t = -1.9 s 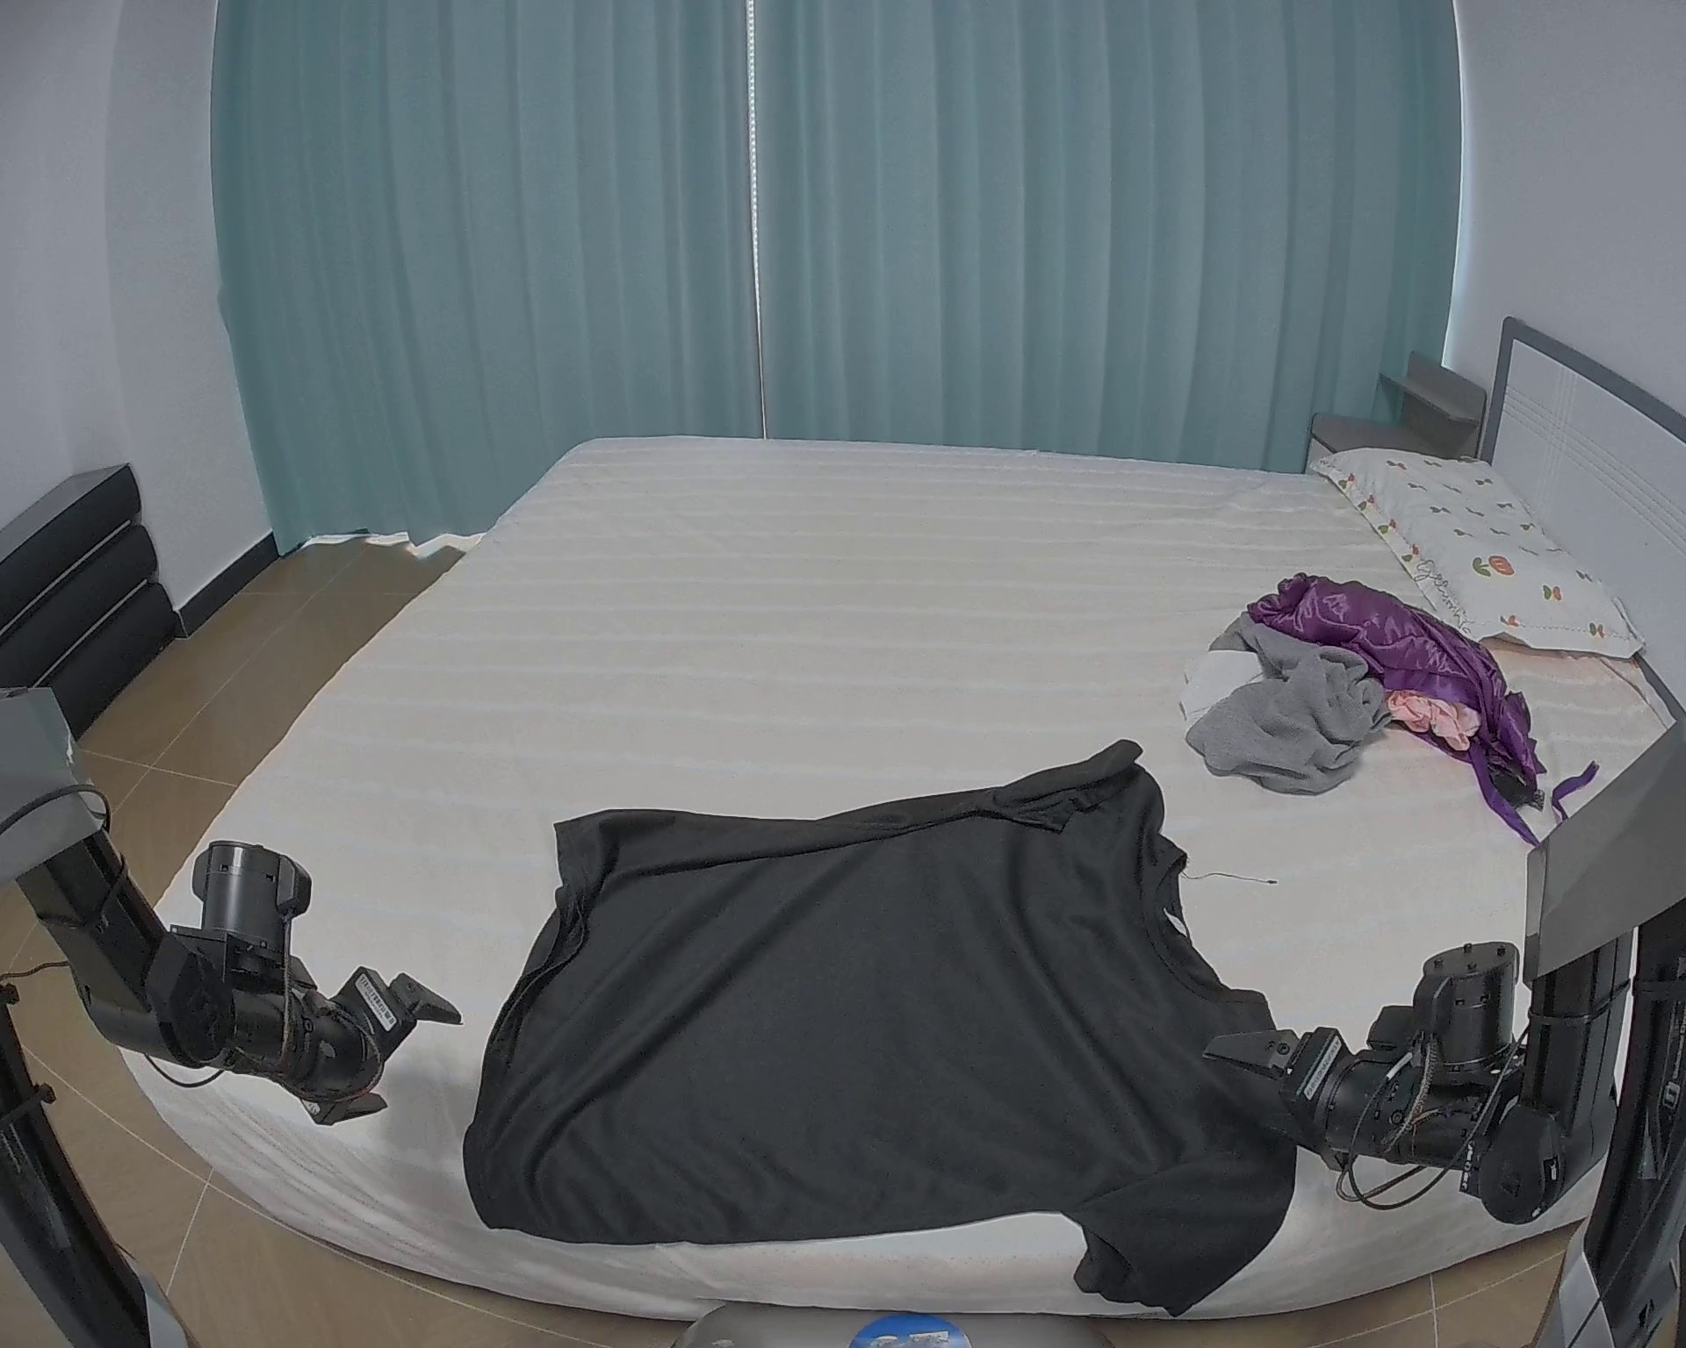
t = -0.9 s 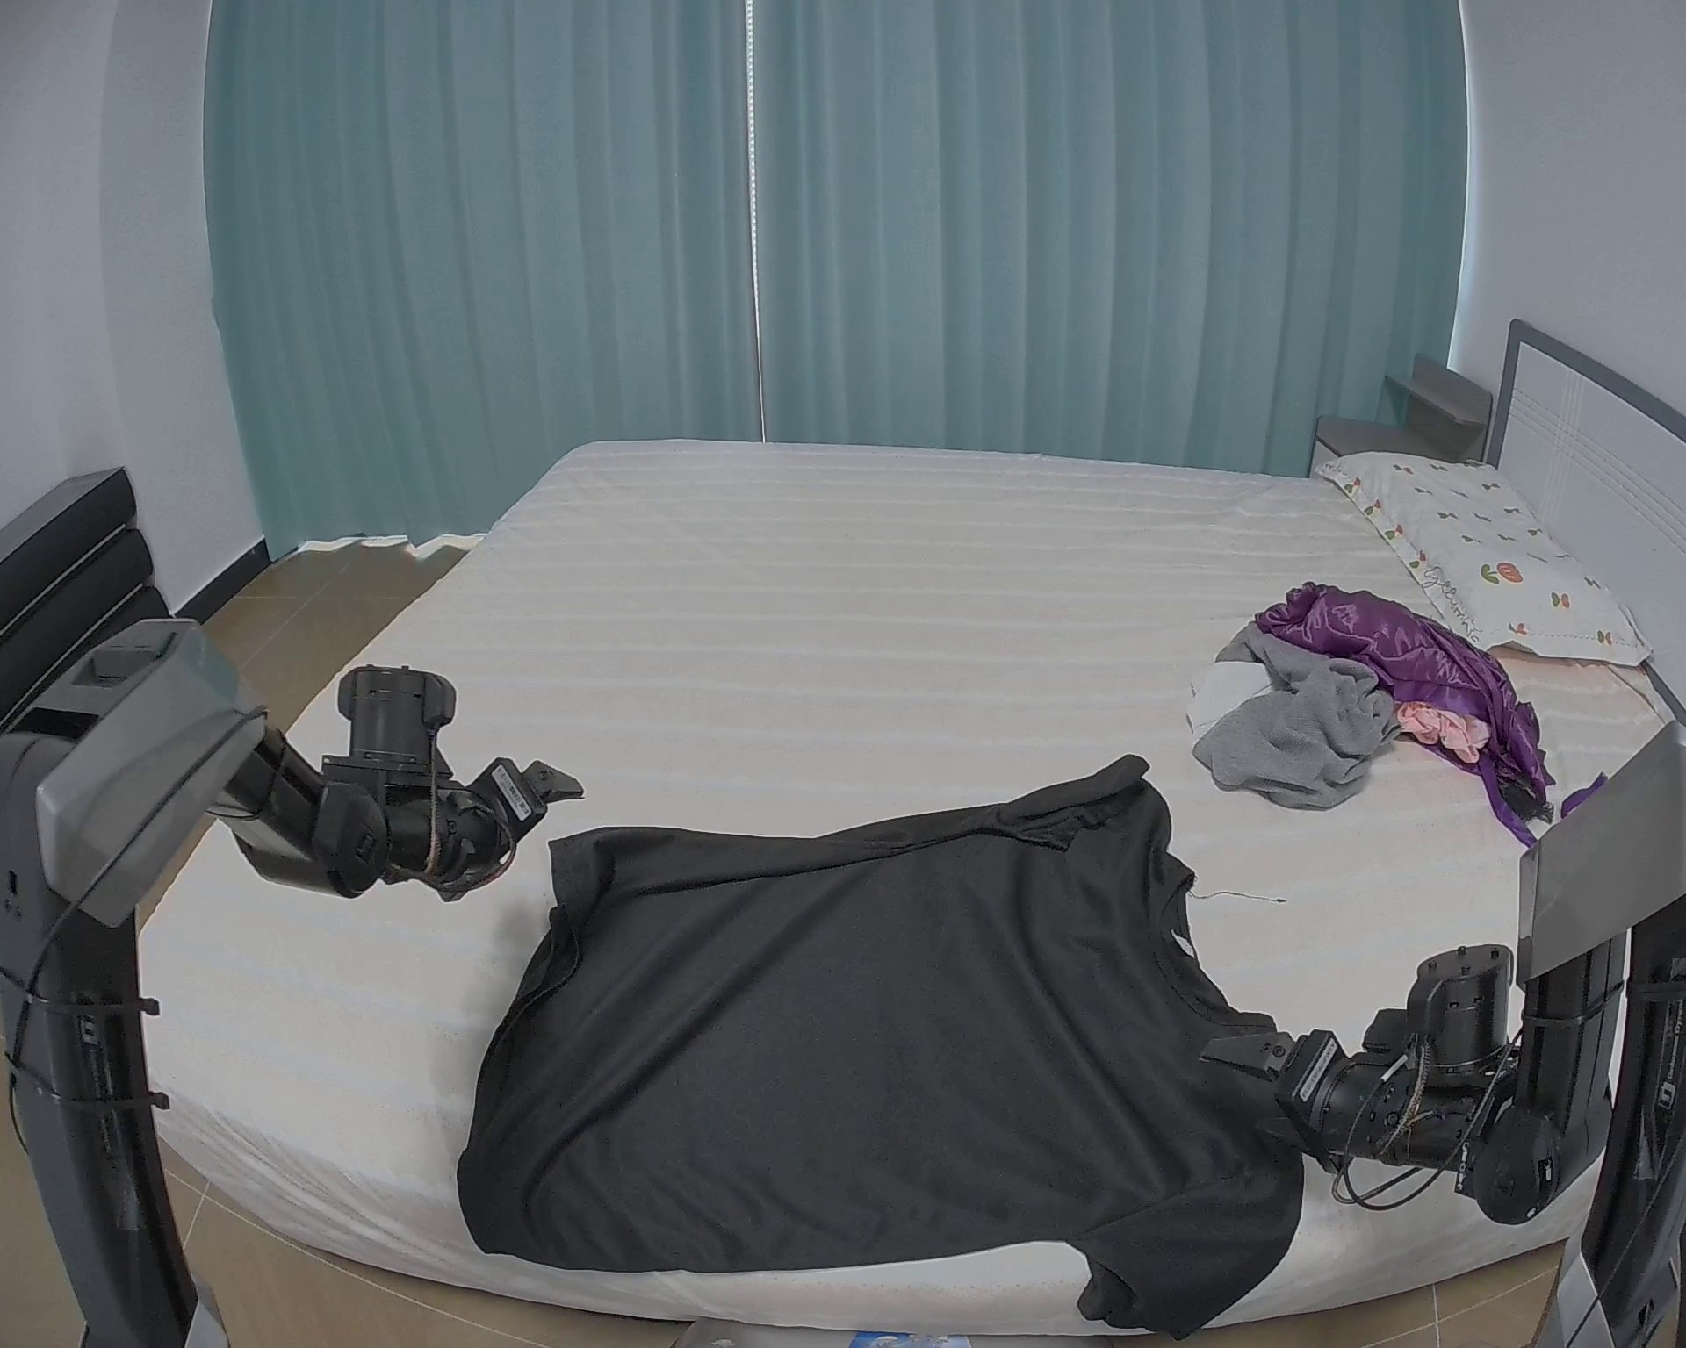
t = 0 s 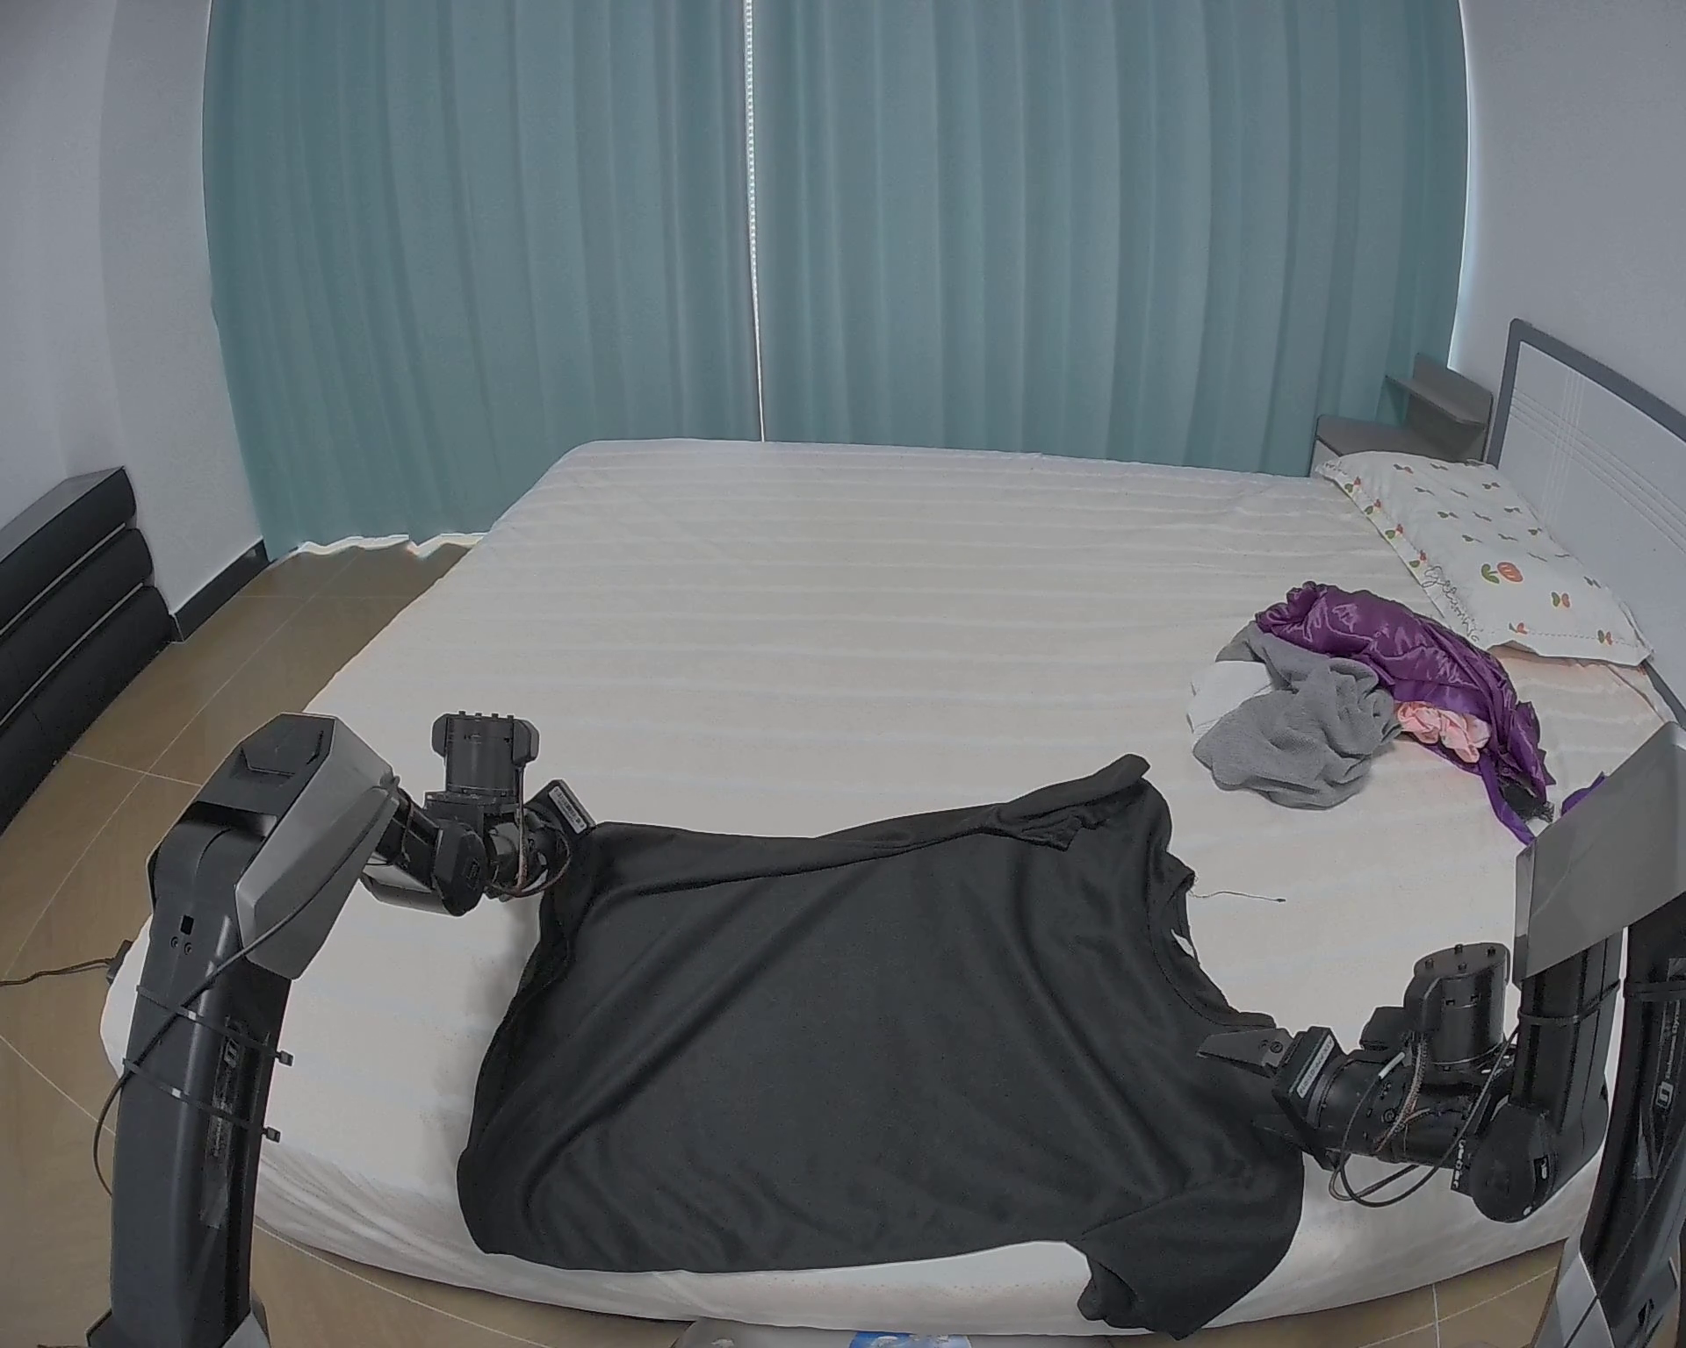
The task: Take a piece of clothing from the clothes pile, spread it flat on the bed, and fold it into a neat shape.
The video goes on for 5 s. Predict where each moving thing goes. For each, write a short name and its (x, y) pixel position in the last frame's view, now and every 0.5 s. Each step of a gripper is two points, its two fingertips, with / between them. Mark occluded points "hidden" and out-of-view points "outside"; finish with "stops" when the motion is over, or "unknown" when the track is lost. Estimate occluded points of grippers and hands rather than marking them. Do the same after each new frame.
black T-shirt: (893, 1050) (885, 1038) (880, 1027) (874, 1021) (859, 1017) (856, 1016) (856, 1016) (869, 995) (881, 977) (885, 983) (886, 997)
robot's left gripper: (555, 837)/(571, 823) (526, 778)/(530, 774) (517, 746)/(521, 743) (510, 733)/(514, 729) (480, 725)/(483, 721) (482, 728)/(486, 724) (483, 733)/(487, 730) (486, 737)/(491, 733) (503, 735)/(507, 732) (516, 743)/(520, 740) (527, 766)/(532, 762)
robot's right gripper: (1208, 1048)/(1260, 1119) (1192, 958)/(1240, 1030) (1141, 845)/(1198, 912) (1136, 778)/(1201, 838) (1124, 777)/(1188, 833) (1090, 772)/(1156, 825) (1122, 797)/(1139, 810) (1165, 758)/(1168, 762) (1199, 709)/(1203, 712) (1196, 717)/(1199, 720) (1178, 765)/(1182, 768)

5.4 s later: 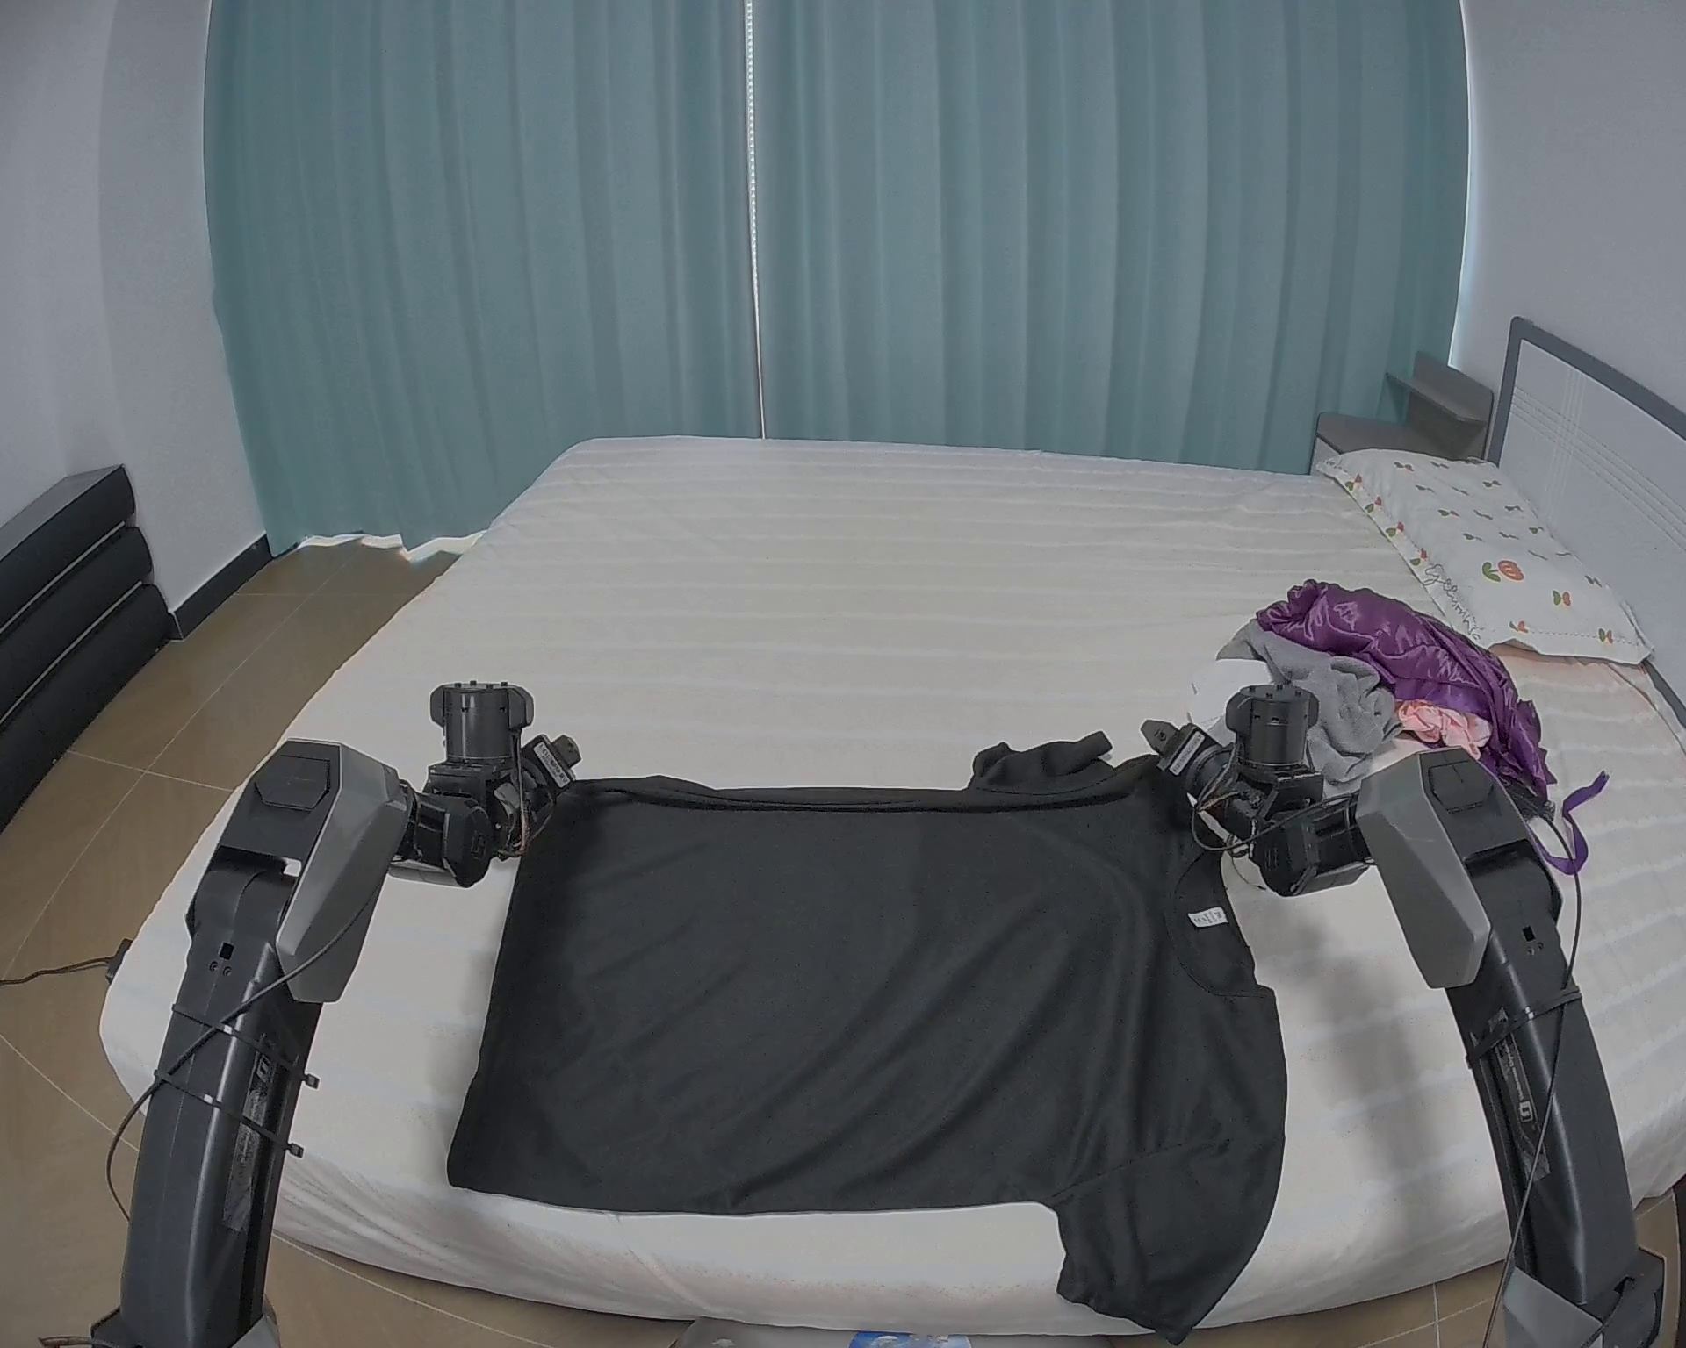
black T-shirt: (888, 1006) (888, 1006) (888, 1006) (898, 999) (937, 971) (933, 967) (895, 967) (882, 948) (882, 913) stops
robot's left gripper: (494, 800)/(567, 746) (457, 819)/(529, 758) (424, 915)/(496, 839) (429, 1055)/(499, 967) (431, 1084)/(502, 1000) (437, 1086)/(508, 1001) (442, 1089)/(515, 1005) (454, 1094)/(526, 1007) (454, 1102)/(538, 1031) (470, 1074)/(564, 1029) (473, 1060)/(568, 1020)
robot's right gripper: (1156, 731)/(1218, 782) (1191, 757)/(1252, 817) (1220, 844)/(1279, 917) (1226, 935)/(1267, 1025) (1225, 999)/(1277, 1073) (1222, 1014)/(1276, 1087) stops

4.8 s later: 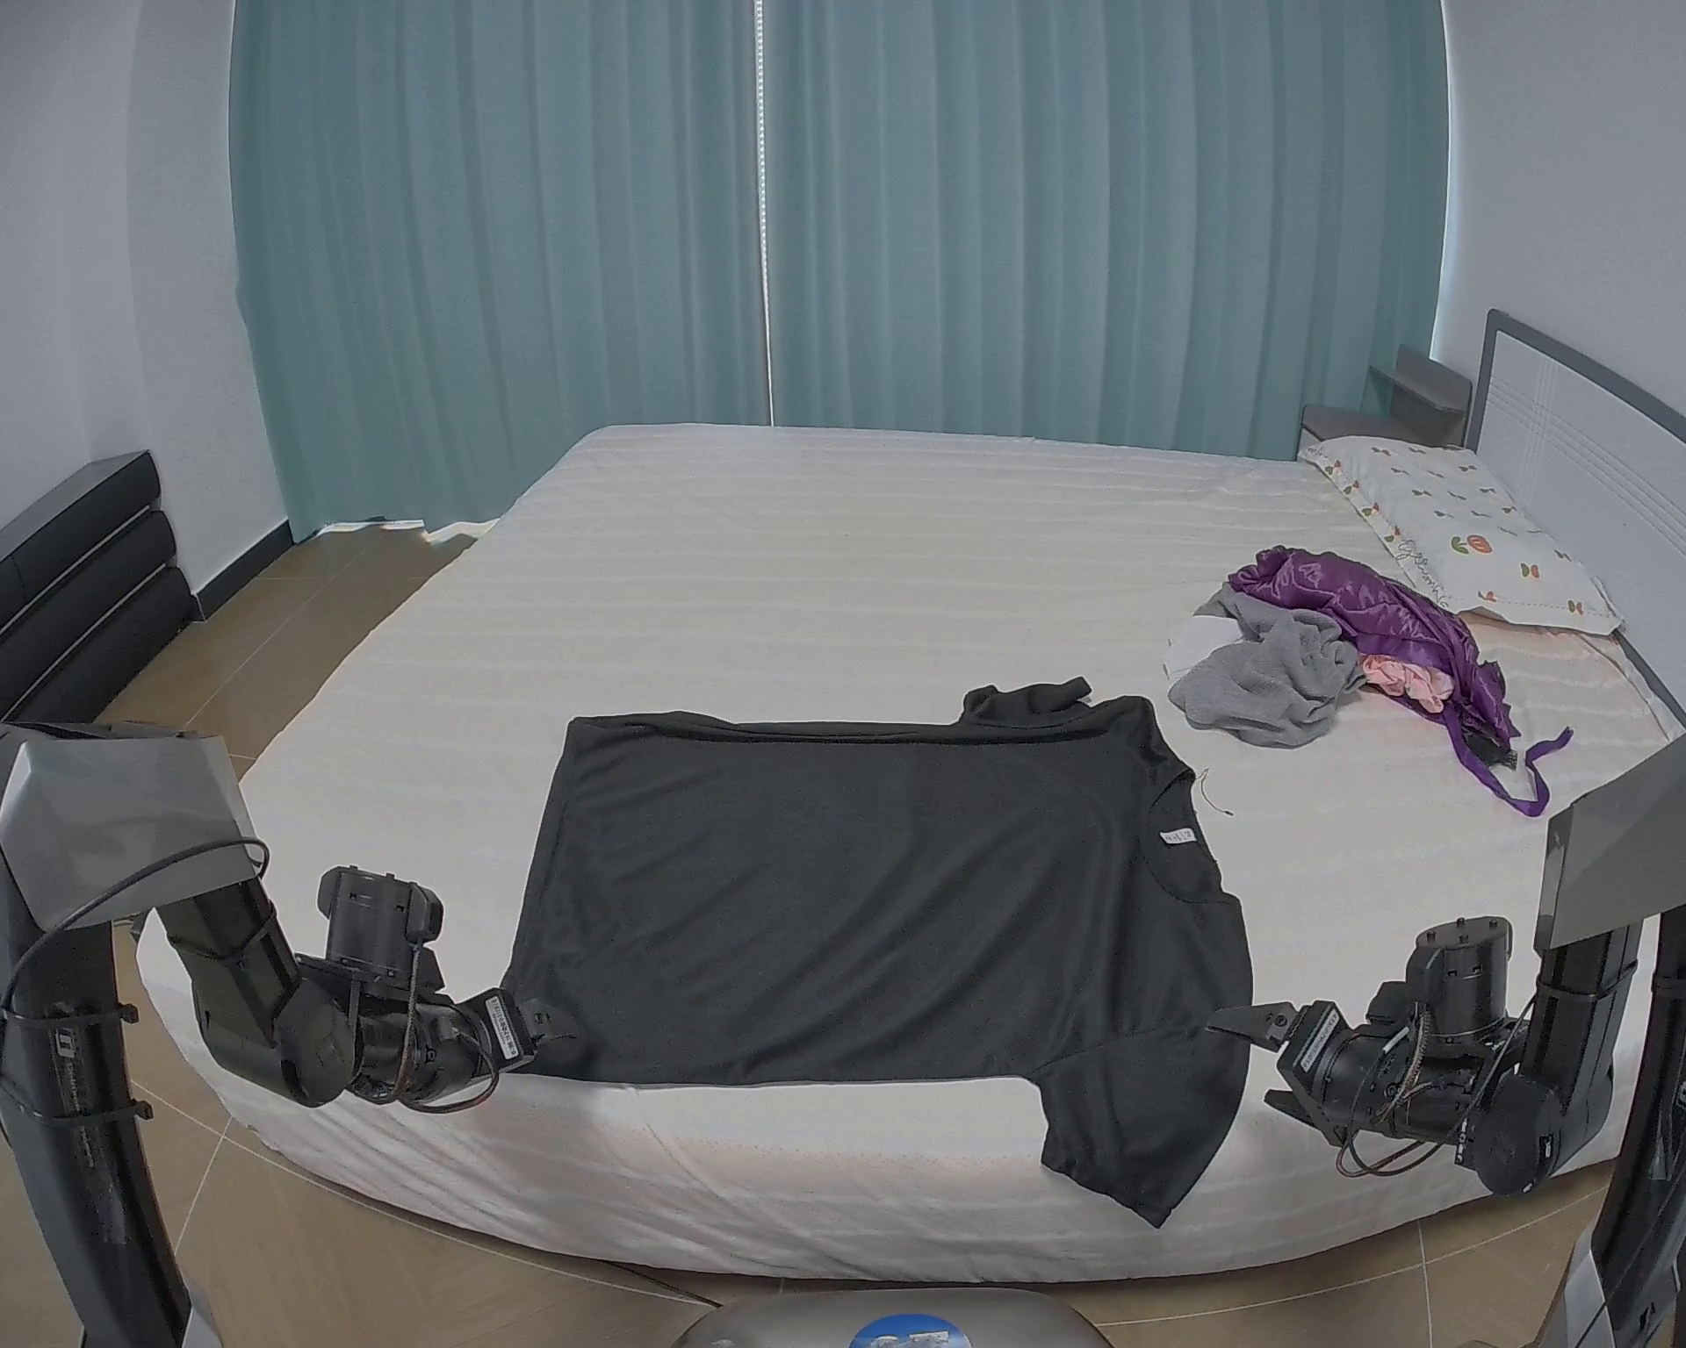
robot's left gripper: (476, 1066)/(571, 1025) (482, 1053)/(563, 1020) (495, 1037)/(501, 1035) (481, 1043)/(486, 1040) stops
robot's right gripper: (1216, 1023)/(1271, 1095) (1216, 1022)/(1271, 1094) (1217, 1020)/(1272, 1092) (1223, 1034)/(1287, 1096) (1198, 993)/(1261, 1050) (1241, 956)/(1245, 959) (1227, 920)/(1246, 937) (1205, 956)/(1271, 1007) (1160, 1023)/(1233, 1063) (1197, 1047)/(1201, 1049) (1232, 1050)/(1236, 1052)

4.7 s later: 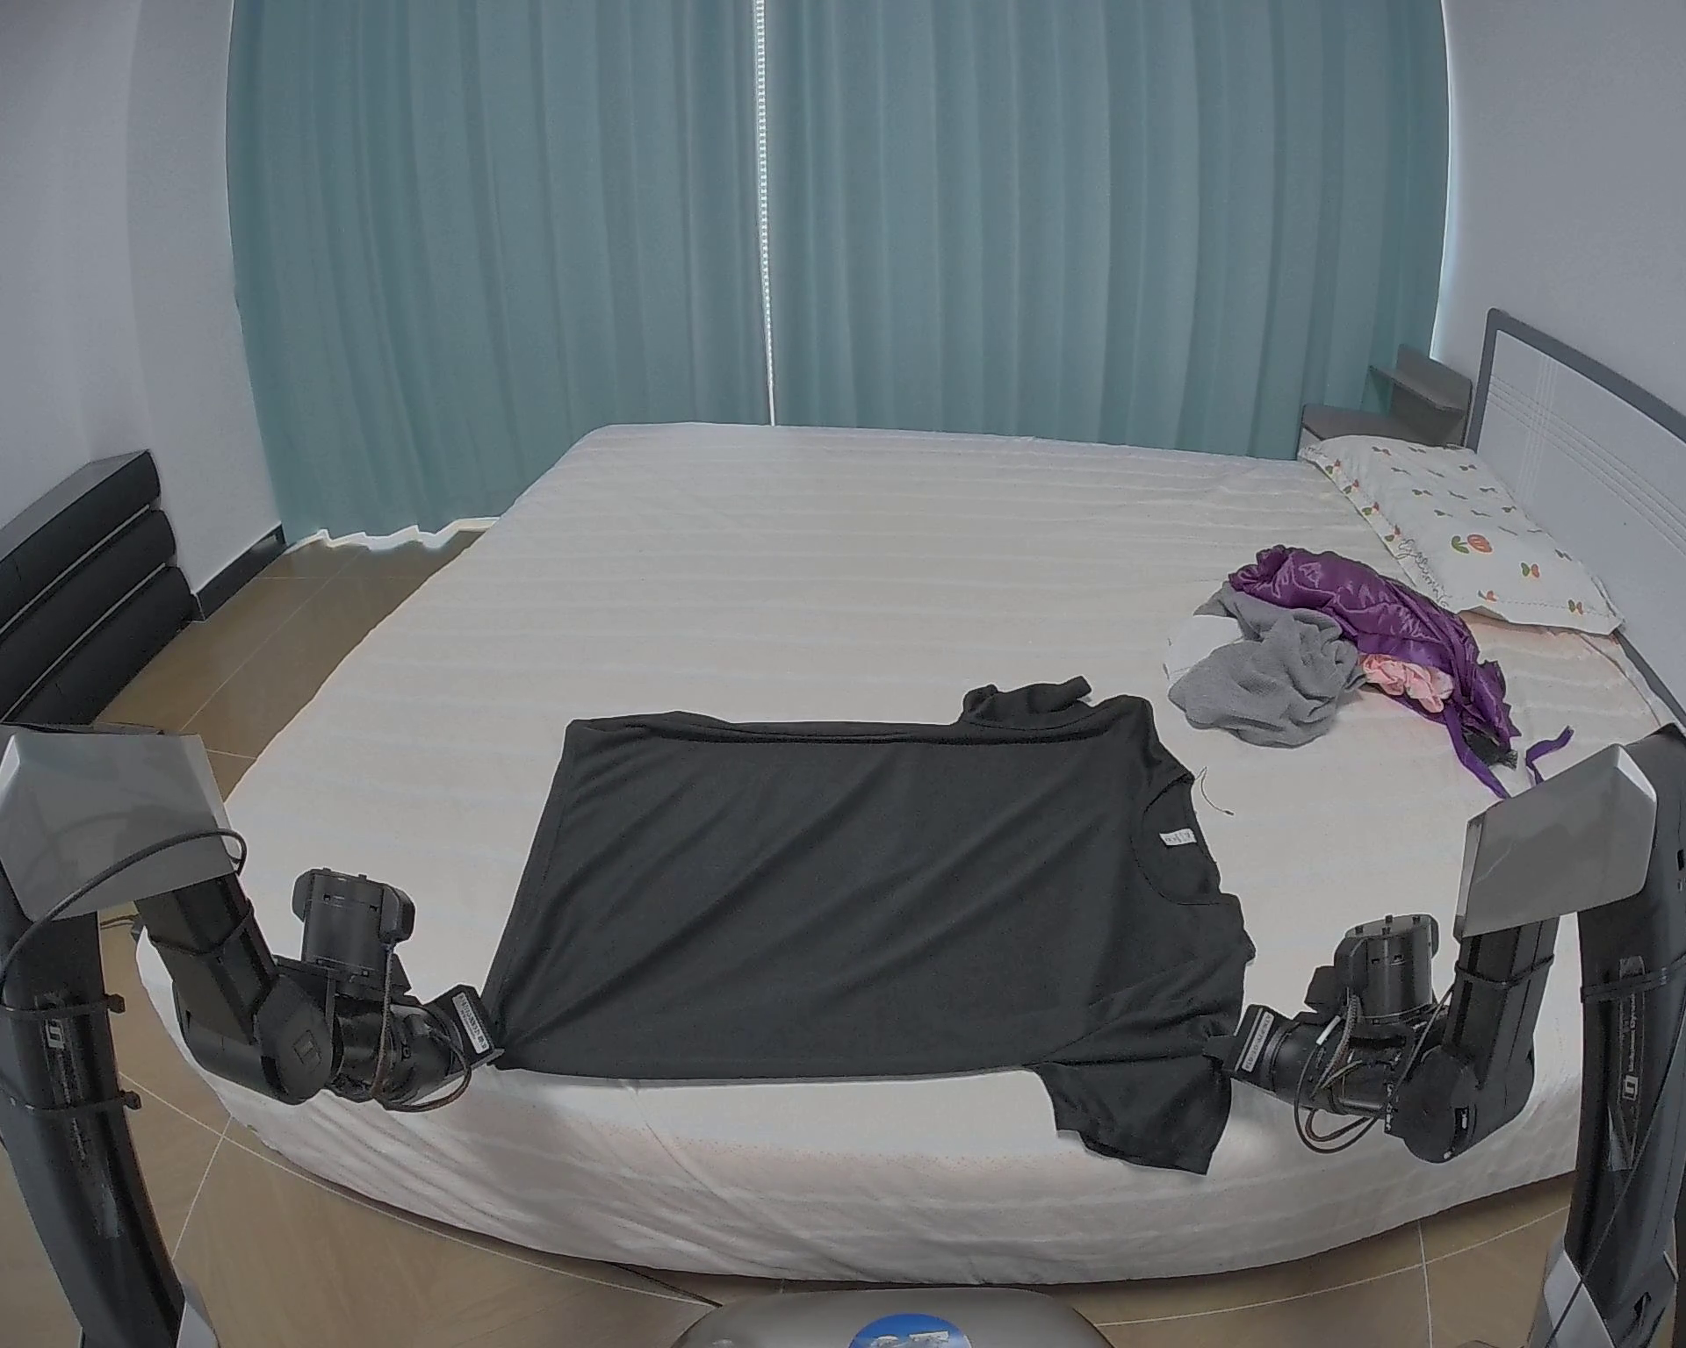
black T-shirt: (880, 903) (882, 906) (893, 932) (892, 962) (889, 988) (888, 985) (888, 945) stops
robot's left gripper: (483, 1049)/(488, 1046) (474, 1054)/(479, 1051) (462, 1079)/(467, 1077) (443, 1140)/(449, 1139) (428, 1170)/(434, 1170) (426, 1171)/(433, 1171) (443, 1040)/(449, 1038) (429, 1004)/(436, 1002) (434, 991)/(441, 989) (469, 968)/(475, 966) (496, 970)/(502, 968)
robot's right gripper: (1211, 1046)/(1215, 1048) (1242, 1063)/(1246, 1065) (1288, 1107)/(1291, 1108) (1302, 1114)/(1306, 1116) (1311, 1148)/(1315, 1149) (1325, 1130)/(1329, 1131) (1325, 1019)/(1328, 1020) (1313, 1009)/(1317, 1011) (1311, 1002)/(1315, 1003) (1276, 978)/(1280, 980) (1248, 967)/(1252, 968)

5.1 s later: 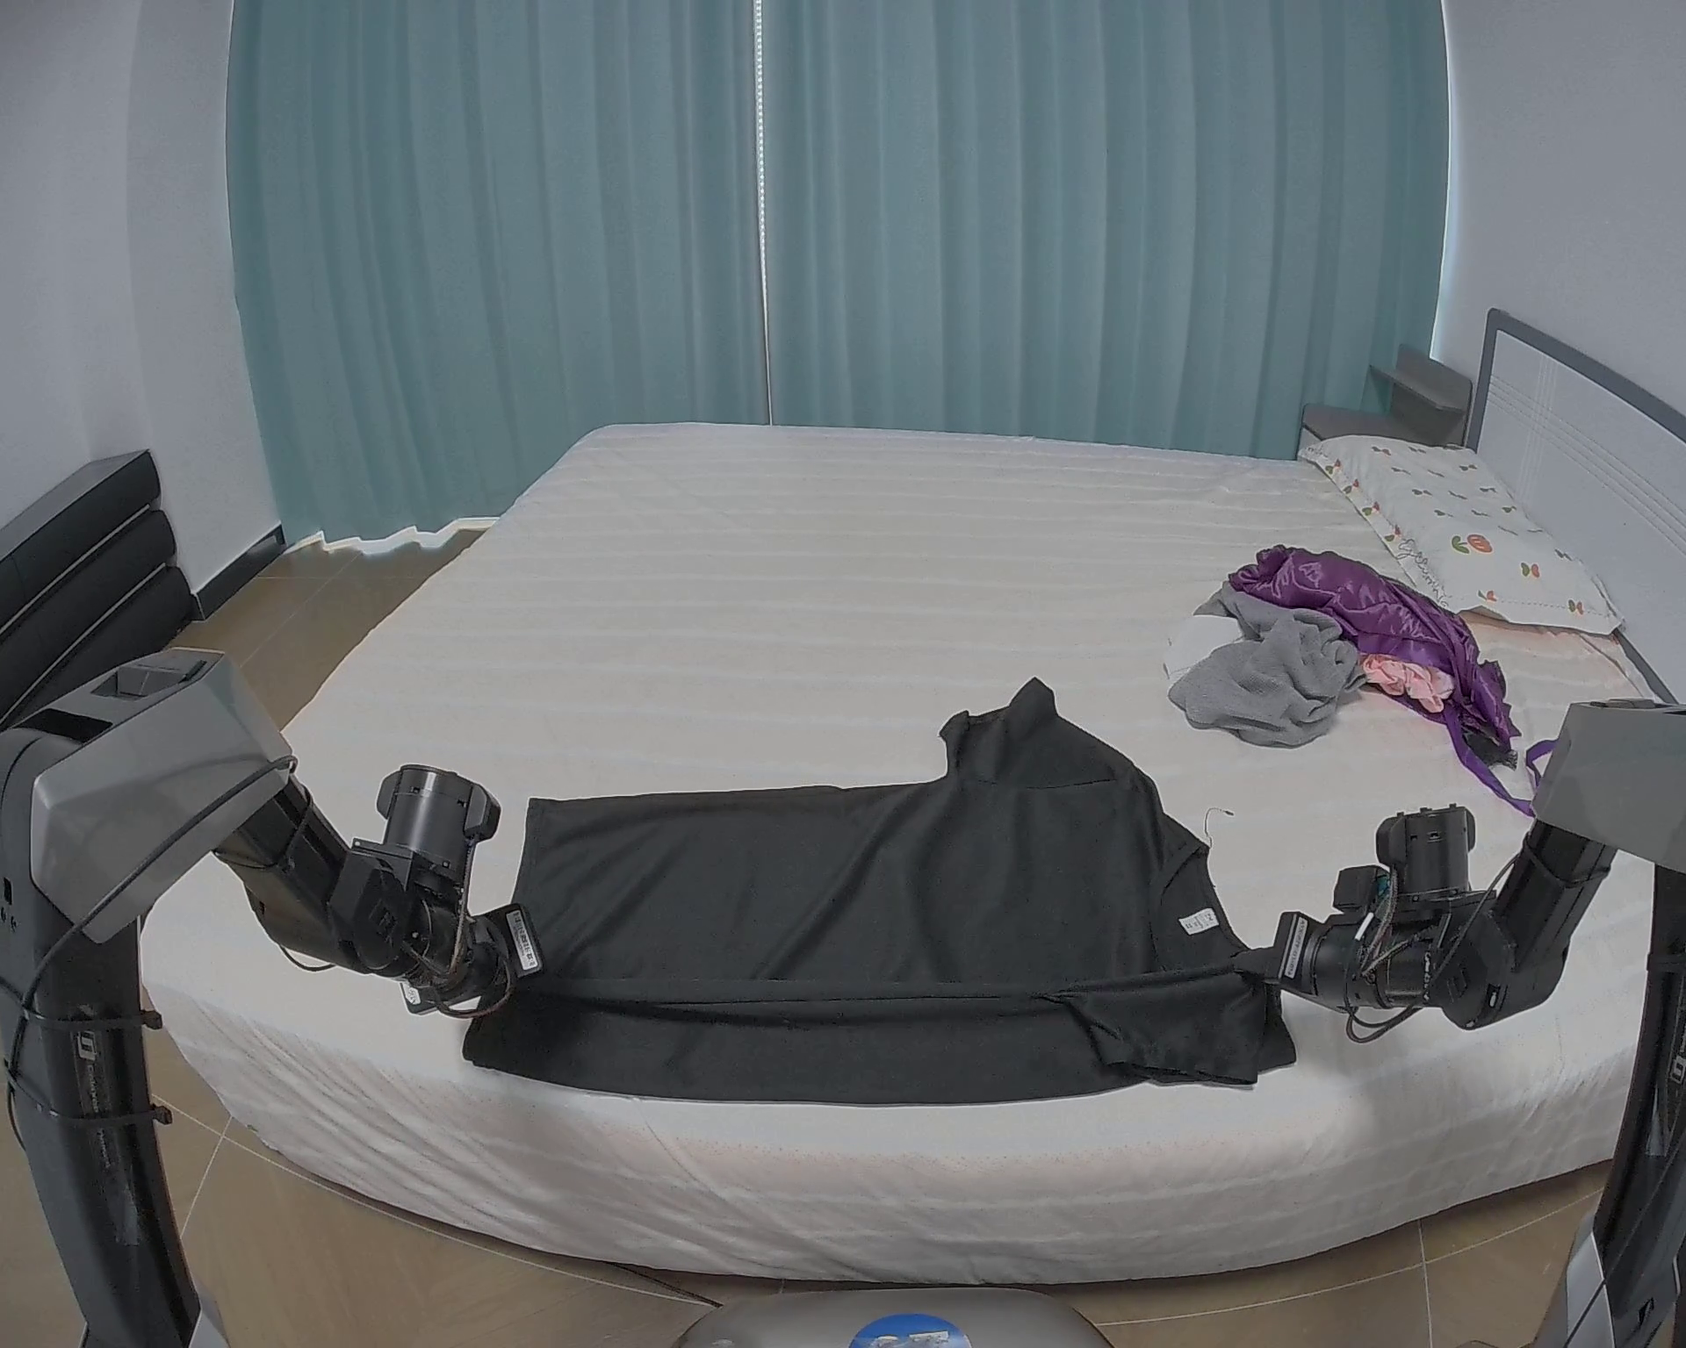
black T-shirt: (885, 937) (885, 937) (884, 949) (883, 963) (851, 975) (828, 998) stops
robot's left gripper: (499, 971)/(507, 969) (466, 990)/(563, 943) (453, 994)/(535, 915) (459, 1014)/(540, 931) (459, 1010)/(538, 926) (446, 1016)/(526, 935) (418, 1040)/(501, 970) (416, 1065)/(501, 999) (427, 1010)/(502, 933) (419, 963)/(474, 871) (431, 1016)/(499, 927)
robot's right gripper: (1244, 963)/(1248, 965) (1211, 919)/(1276, 971) (1240, 903)/(1290, 984) (1241, 925)/(1285, 1012) (1239, 929)/(1281, 1015) (1228, 945)/(1273, 1029) (1221, 953)/(1268, 1037) stops

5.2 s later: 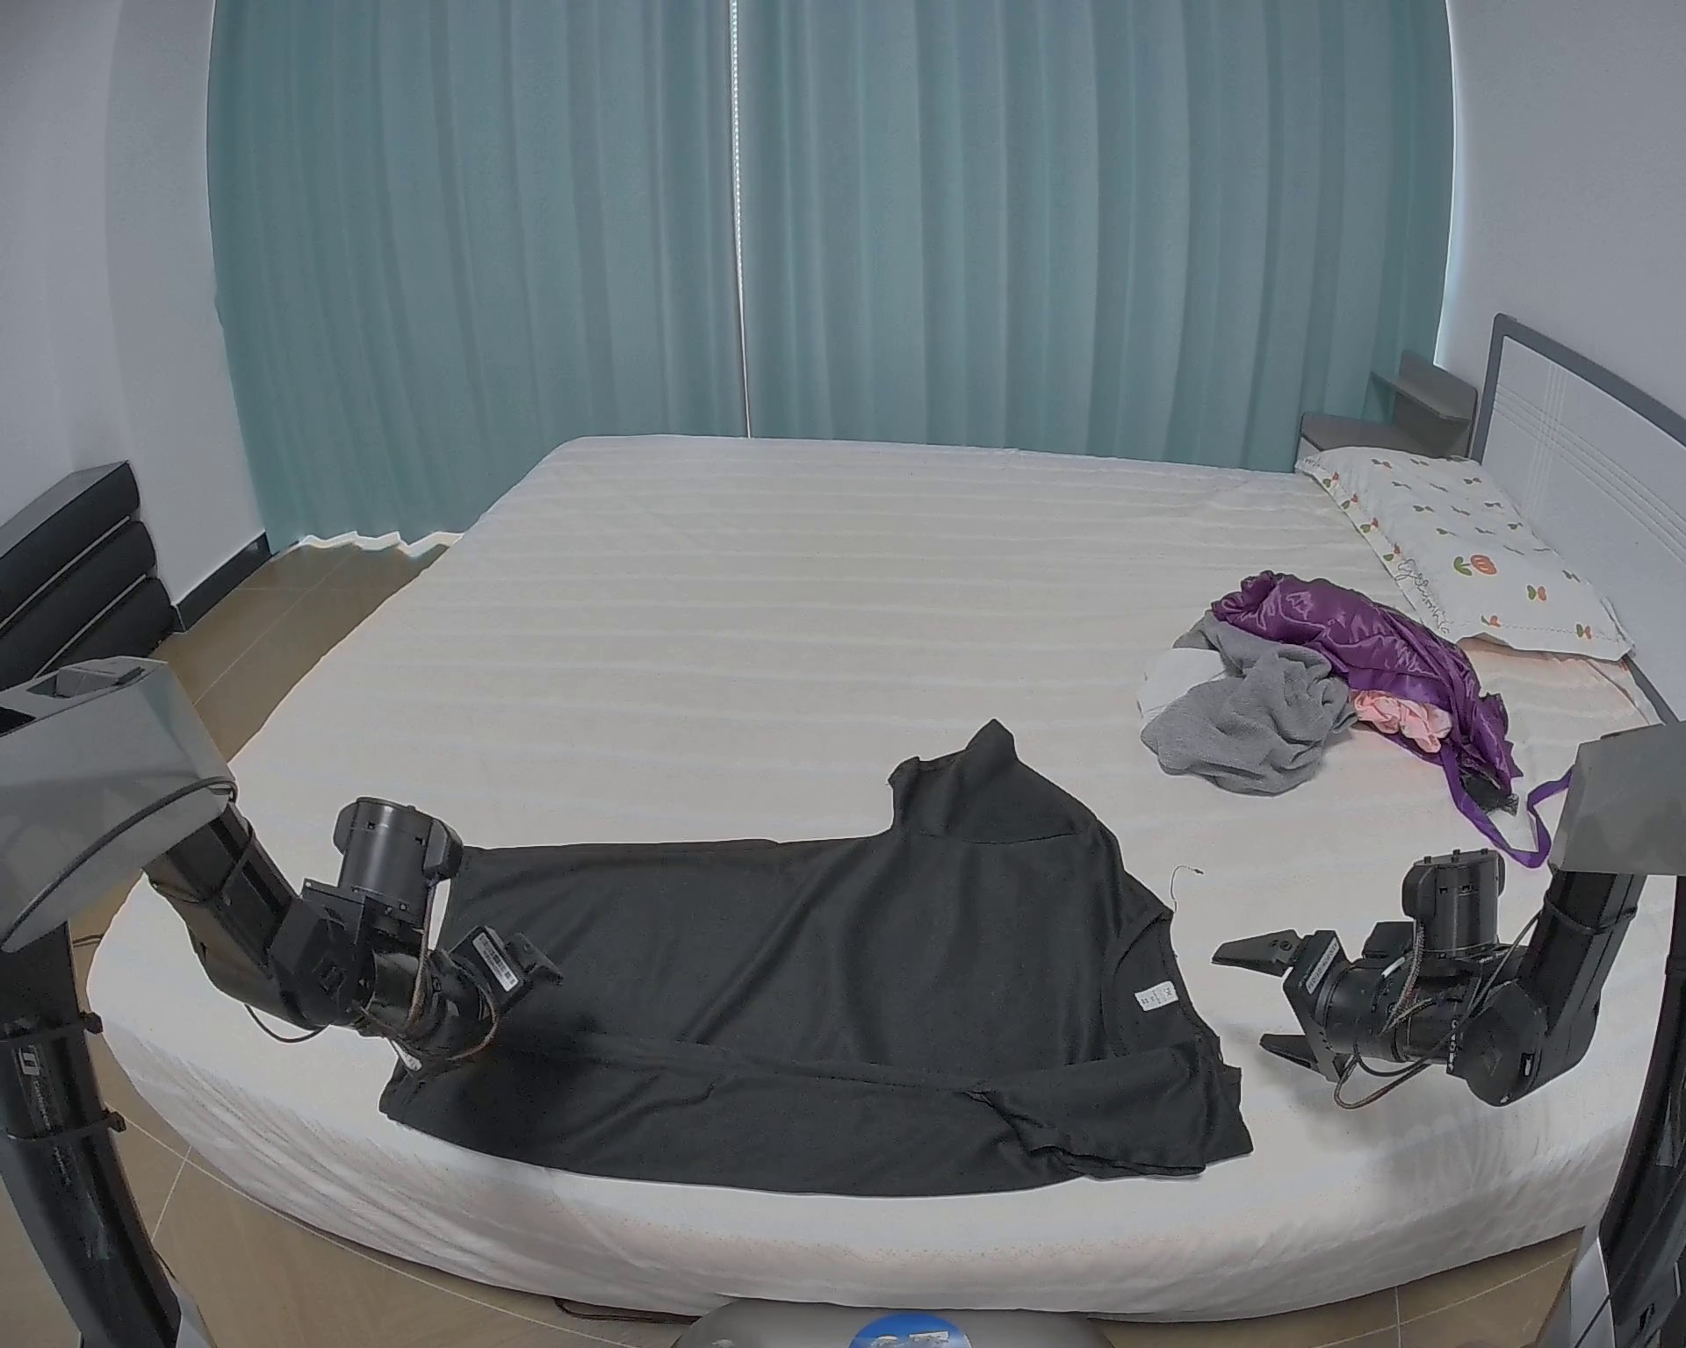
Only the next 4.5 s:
robot's left gripper: (467, 1050)/(551, 973) (471, 1024)/(563, 963) (461, 977)/(535, 899) (422, 1048)/(512, 988) (406, 1069)/(493, 1007) (379, 1117)/(468, 1060) (396, 1122)/(401, 1119) (381, 1125)/(386, 1121) (393, 1001)/(471, 935) (461, 953)/(543, 898)

